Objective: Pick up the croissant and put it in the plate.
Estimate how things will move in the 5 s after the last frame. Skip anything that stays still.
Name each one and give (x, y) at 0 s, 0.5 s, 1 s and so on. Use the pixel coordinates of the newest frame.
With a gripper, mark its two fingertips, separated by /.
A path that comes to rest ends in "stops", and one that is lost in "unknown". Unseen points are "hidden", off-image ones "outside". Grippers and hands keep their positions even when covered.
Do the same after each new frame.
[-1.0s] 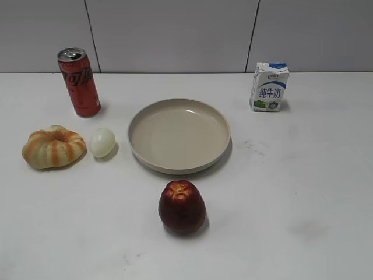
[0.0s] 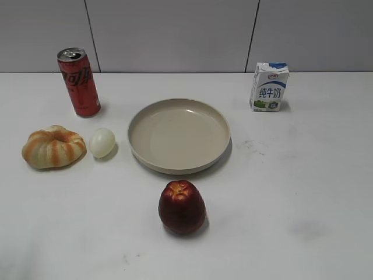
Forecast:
orange-striped croissant: (54, 147) (54, 147) (54, 147) (50, 137) (105, 99) (162, 110) (173, 137) stops
black robot gripper: outside (28, 124)/(0, 123) (57, 141)/(23, 146) (46, 130)/(24, 133) (98, 92)/(80, 93) (158, 102)/(138, 102) (169, 104)/(135, 102) (153, 64)/(114, 61) outside outside outside

